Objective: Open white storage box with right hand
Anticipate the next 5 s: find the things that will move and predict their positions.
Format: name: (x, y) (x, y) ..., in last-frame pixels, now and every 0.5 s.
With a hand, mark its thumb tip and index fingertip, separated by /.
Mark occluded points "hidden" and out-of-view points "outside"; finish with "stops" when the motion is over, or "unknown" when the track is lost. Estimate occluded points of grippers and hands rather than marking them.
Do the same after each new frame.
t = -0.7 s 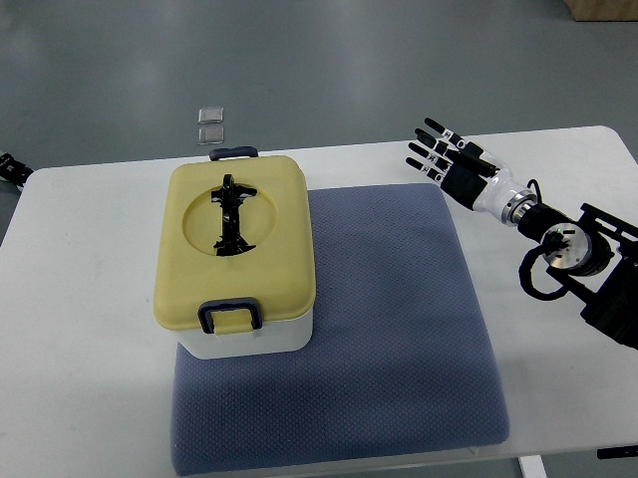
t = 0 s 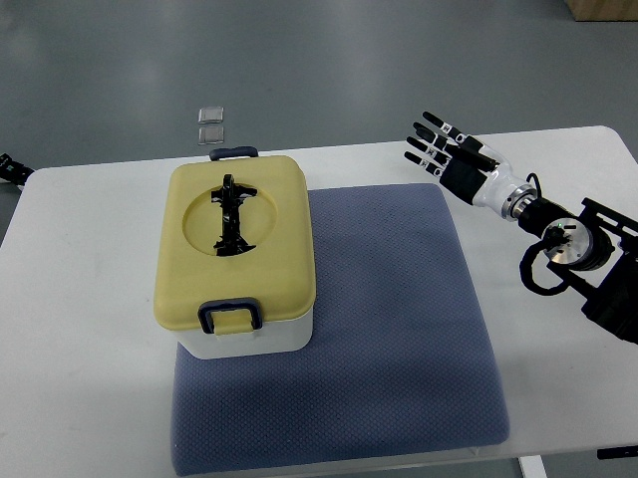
right robot hand: (447, 147)/(425, 115) (458, 122)/(436, 104) (470, 98)/(447, 93) (425, 114)/(378, 107) (366, 141)/(289, 127) (307, 168)/(200, 147) (294, 184)/(192, 169) (281, 200)/(184, 190) (267, 216)/(176, 211) (253, 210)/(210, 212) (247, 196)/(213, 201)

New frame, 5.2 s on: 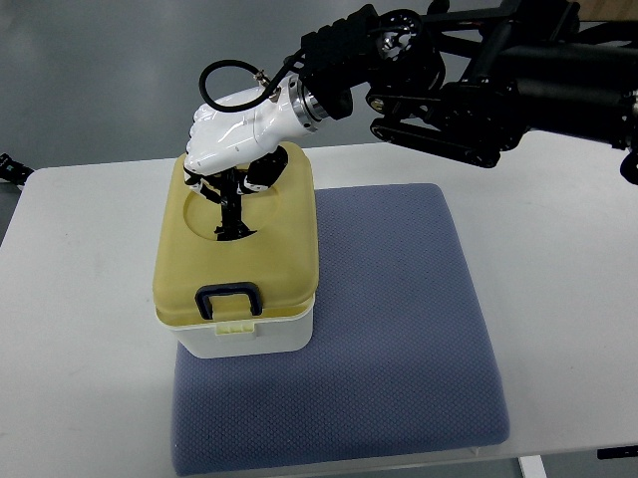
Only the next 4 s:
yellow box lid with black handle: (236, 228) (310, 199) (384, 171) (415, 183) (418, 221) (421, 260) (421, 275) stops
right robot hand: (244, 189)/(210, 196) (330, 156)/(301, 159) (417, 122)/(392, 121) (448, 135)/(414, 124) (444, 179)/(391, 154) (440, 223)/(368, 183) (435, 218)/(365, 182) (429, 183)/(376, 160) (423, 147)/(387, 138)

